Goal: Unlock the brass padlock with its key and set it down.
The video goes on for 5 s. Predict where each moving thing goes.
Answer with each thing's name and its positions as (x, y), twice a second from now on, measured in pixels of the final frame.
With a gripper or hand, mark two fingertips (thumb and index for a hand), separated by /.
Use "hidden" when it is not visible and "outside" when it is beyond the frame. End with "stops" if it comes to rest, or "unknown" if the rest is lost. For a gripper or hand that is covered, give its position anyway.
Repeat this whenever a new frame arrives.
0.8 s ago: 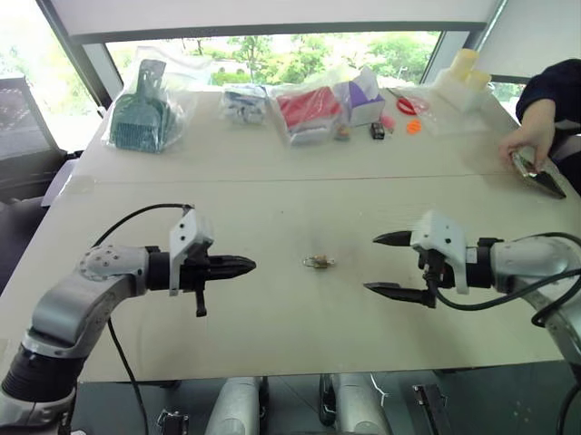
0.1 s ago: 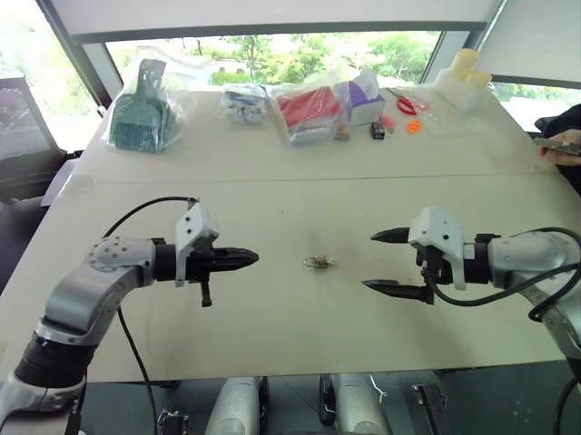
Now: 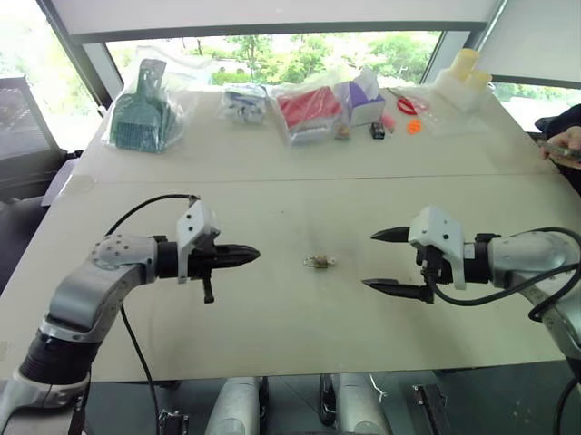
brass padlock: (318, 262) (318, 262) (319, 262) (319, 261) (298, 248) (290, 230) (295, 223) (298, 223) (298, 216) stops
small silver key: (331, 262) (332, 262) (334, 262) (332, 261) (312, 248) (305, 230) (310, 223) (312, 223) (313, 217) (311, 216) hidden
left gripper: (261, 253)/(261, 255) (287, 249)/(289, 266) (314, 245)/(317, 277) (324, 250)/(328, 272) (304, 242)/(306, 254) (296, 223)/(298, 236) (301, 217)/(303, 231) (305, 216)/(306, 230) (305, 209)/(306, 224) (302, 209)/(304, 223) (301, 207)/(303, 221)
right gripper: (369, 237)/(361, 281) (371, 239)/(360, 282) (373, 240)/(358, 284) (368, 238)/(353, 281) (343, 221)/(331, 267) (320, 203)/(311, 249) (311, 208)/(308, 234) (310, 221)/(311, 225) (310, 211)/(310, 218) (303, 198)/(305, 226) (298, 207)/(302, 220)
human hand: (548, 142)/(544, 156) (554, 145)/(550, 160) (560, 147)/(556, 165) (563, 148)/(558, 167) (566, 150)/(559, 167) (567, 150)/(560, 166) (566, 150)/(560, 166) (566, 150)/(560, 166) (566, 150)/(560, 166) (556, 146)/(551, 163) (551, 140)/(538, 155)

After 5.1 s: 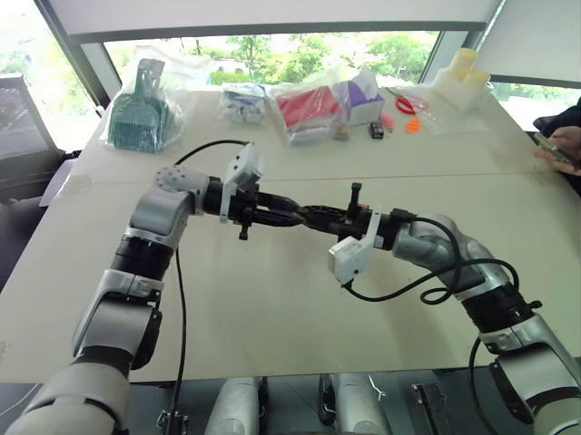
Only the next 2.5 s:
brass padlock: (294, 215) (295, 215) (295, 215) (297, 215) (309, 219) (322, 230)
left gripper: (300, 207)/(302, 221) (287, 188)/(290, 219) (284, 210)/(286, 222) (282, 213)/(283, 216) (269, 215)/(269, 218) (257, 231)/(257, 233)
right gripper: (298, 209)/(301, 218) (297, 208)/(301, 218) (297, 208)/(301, 218) (299, 210)/(303, 219) (315, 213)/(317, 230) (336, 217)/(335, 254)
human hand: (550, 139)/(536, 153) (551, 140)/(533, 156) (547, 145)/(536, 164) (545, 148)/(541, 171) stops

